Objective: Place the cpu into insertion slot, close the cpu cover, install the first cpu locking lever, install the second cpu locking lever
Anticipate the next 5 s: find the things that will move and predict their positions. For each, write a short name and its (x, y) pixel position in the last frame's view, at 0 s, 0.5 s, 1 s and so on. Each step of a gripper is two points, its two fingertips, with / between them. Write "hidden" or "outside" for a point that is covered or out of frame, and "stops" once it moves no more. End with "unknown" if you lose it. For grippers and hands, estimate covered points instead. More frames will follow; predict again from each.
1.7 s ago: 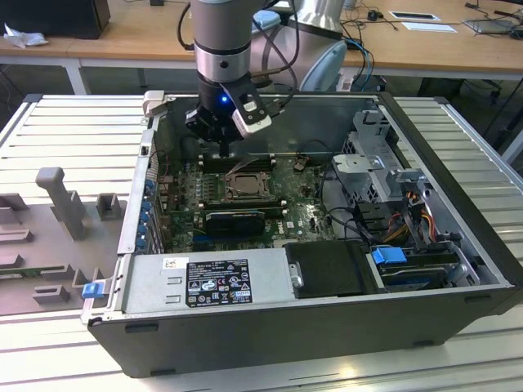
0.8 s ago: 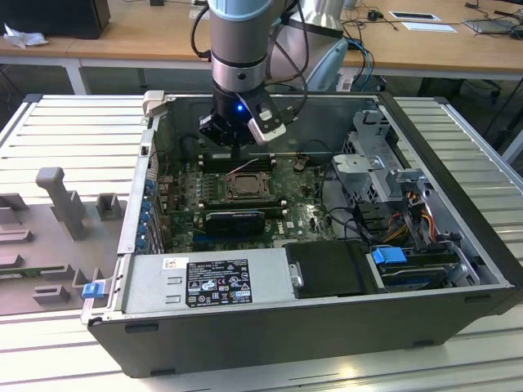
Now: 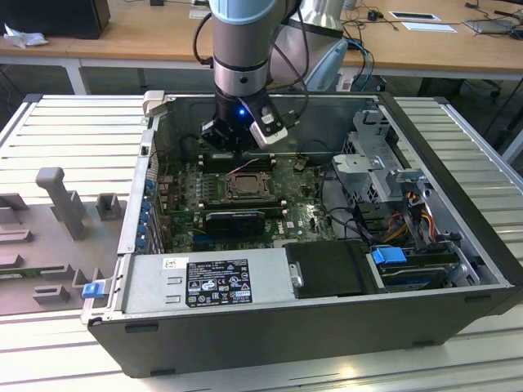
gripper: (238, 164)/(237, 164) (239, 164)/(238, 164) (243, 164)/(243, 164) (246, 164)/(246, 164) (248, 163)/(248, 163) (248, 162)/(248, 162) (247, 162)/(247, 162) (246, 162)/(246, 162) (248, 163)/(248, 163) (249, 164)/(249, 164) (252, 166)/(252, 166)

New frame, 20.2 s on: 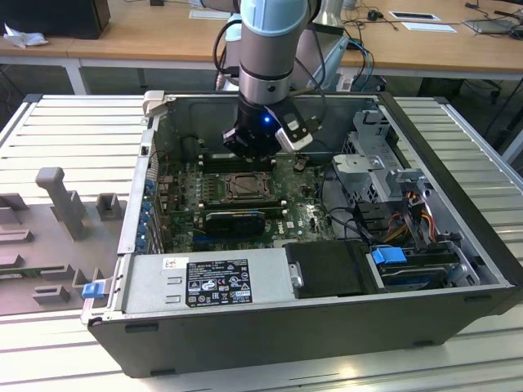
gripper: (255, 170)/(255, 170) (255, 173)/(255, 173) (256, 175)/(255, 175) (256, 169)/(256, 169) (257, 163)/(257, 163) (257, 166)/(257, 166) (258, 171)/(258, 171) (259, 176)/(259, 176) (259, 180)/(258, 180) (259, 184)/(259, 185) (258, 189)/(258, 189)

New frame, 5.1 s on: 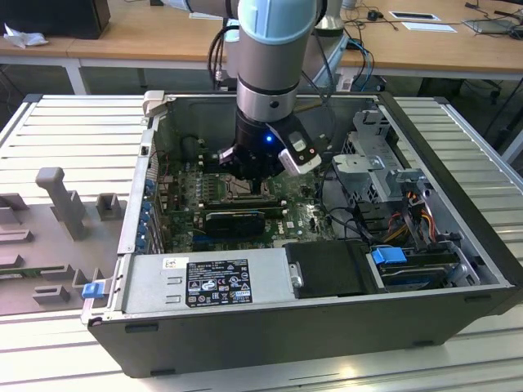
gripper: (257, 191)/(256, 191) (246, 193)/(246, 193) (234, 195)/(233, 195) (230, 198)/(230, 198) (230, 197)/(229, 197) (228, 198)/(228, 198) stops

